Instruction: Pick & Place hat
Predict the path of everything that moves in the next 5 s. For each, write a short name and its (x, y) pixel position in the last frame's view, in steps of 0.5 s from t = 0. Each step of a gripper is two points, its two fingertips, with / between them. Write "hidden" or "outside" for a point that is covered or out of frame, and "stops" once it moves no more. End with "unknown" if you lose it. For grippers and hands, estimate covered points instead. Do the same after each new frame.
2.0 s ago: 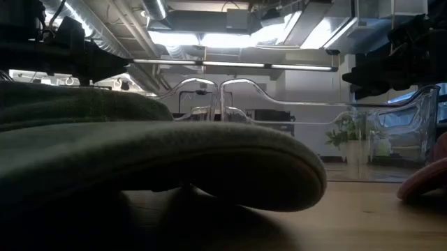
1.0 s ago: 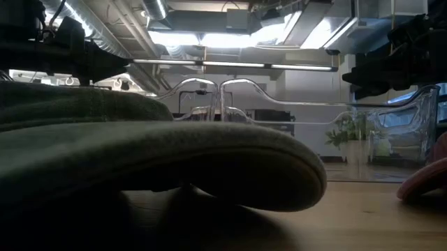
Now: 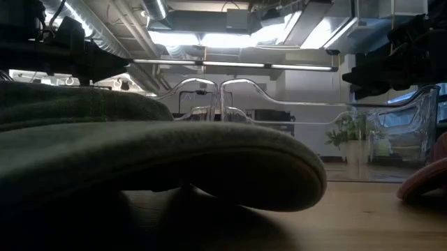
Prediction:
robot's left gripper: (127, 69)/(128, 62) (127, 69)/(128, 62) (127, 69)/(128, 62) (127, 69)/(128, 62) (127, 69)/(128, 62) (127, 69)/(128, 62) (127, 69)/(128, 61) (128, 75)/(131, 69) (131, 78)/(133, 71) (131, 78)/(133, 70) (131, 75)/(133, 67)
robot's right gripper: (348, 70)/(340, 76) (348, 70)/(340, 76) (348, 70)/(340, 76) (348, 70)/(340, 75) (348, 69)/(340, 76) (347, 69)/(340, 76) (344, 75)/(336, 86) (338, 70)/(334, 81) (335, 49)/(335, 63) (310, 50)/(317, 59) (280, 115)/(290, 120)

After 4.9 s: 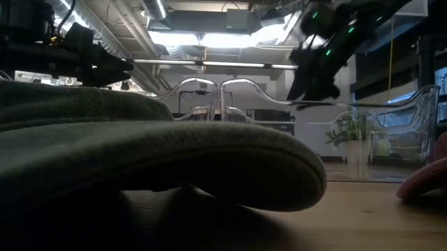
red baseball cap: hidden hidden hidden hidden (281, 93) (255, 17) (324, 43) (347, 107) (351, 112) (369, 102) (377, 101)
robot's right gripper: (283, 102)/(292, 108) (275, 145)/(285, 148) (279, 167)/(286, 167) (286, 156)/(286, 156) (268, 59)/(268, 58) outside (309, 16)/(308, 16) (335, 81)/(335, 80) (343, 82)/(343, 82) (349, 59)/(348, 59) (370, 58)/(365, 59)

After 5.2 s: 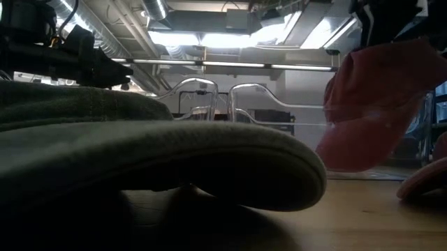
green baseball cap: hidden hidden hidden hidden hidden hidden hidden (155, 91) (148, 56) (124, 56) (99, 70)
robot's left gripper: (131, 79)/(133, 72) (131, 79)/(133, 71) (142, 72)/(145, 67) (160, 126)/(161, 128) (158, 152)/(158, 157) (157, 157)/(157, 159) (154, 124)/(154, 124) (156, 59)/(156, 59) (133, 6)/(133, 6) (96, 18)/(95, 17) (69, 49)/(68, 48)
robot's right gripper: (362, 59)/(357, 58) (370, 33)/(367, 38) (349, 43)/(346, 51) (344, 47)/(342, 54) (345, 47)/(343, 55) (345, 47)/(342, 55) (342, 59)/(340, 65) (337, 70)/(335, 73) stops

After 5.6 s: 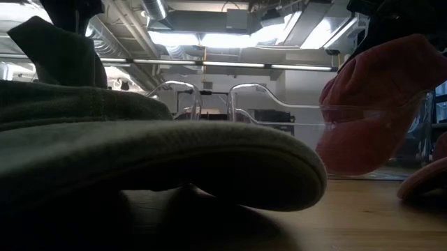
green baseball cap: (68, 86) (65, 88) (68, 87) (66, 86) (64, 86) (58, 88) (31, 99) stops
clear plastic bin: (98, 134) (98, 134) (98, 134) (98, 134) (98, 134) (92, 134) (70, 134) stops
robot's left gripper: (79, 51)/(73, 49) (79, 51)/(68, 49) (76, 51)/(64, 47) (89, 30)/(89, 23) (138, 41)/(135, 34) (89, 90)/(79, 86) (68, 86)/(57, 86) (163, 36)/(161, 32) (180, 32)/(178, 27) stops
robot's right gripper: (337, 68)/(334, 71) (337, 68)/(334, 71) (337, 68)/(334, 71) (337, 68)/(334, 71) (338, 68)/(334, 71) (336, 66)/(332, 69) (335, 65)/(331, 68) (344, 35)/(331, 47) (346, 4)/(328, 13) outside/(420, 53) outside

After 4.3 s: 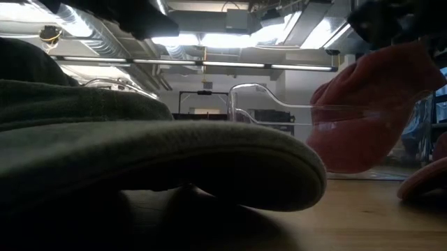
red baseball cap: (430, 173) (430, 173) (430, 173) (430, 173) (430, 173) (432, 174) (433, 176) (420, 124) (402, 58) (375, 9) (312, 24)
robot's left gripper: (178, 31)/(177, 26) (178, 32)/(177, 27) (178, 32)/(177, 26) (178, 32)/(177, 26) (178, 32)/(177, 26) (178, 32)/(177, 27) (178, 32)/(177, 27) (179, 35)/(178, 29) (182, 30)/(182, 24) (172, 8)/(172, 0) outside
robot's right gripper: (397, 36)/(368, 46) outside outside outside outside outside outside outside outside outside outside

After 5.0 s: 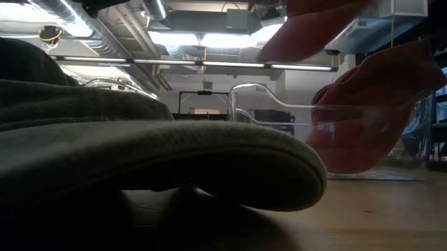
red baseball cap: (312, 24) (315, 33) (330, 54) (332, 72) (333, 83) (331, 93) stops
robot's left gripper: outside (127, 13)/(124, 4) (125, 18)/(122, 10) (125, 21)/(121, 12) (124, 22)/(121, 14) (123, 26)/(120, 18) (122, 27)/(119, 19) (122, 27)/(119, 19) (124, 26)/(120, 14) outside outside
robot's right gripper: outside outside outside (309, 28)/(309, 28) (304, 39)/(304, 39) (303, 47)/(302, 49) (307, 42)/(307, 47) (317, 1)/(313, 6) outside outside/(332, 4) outside/(332, 9)

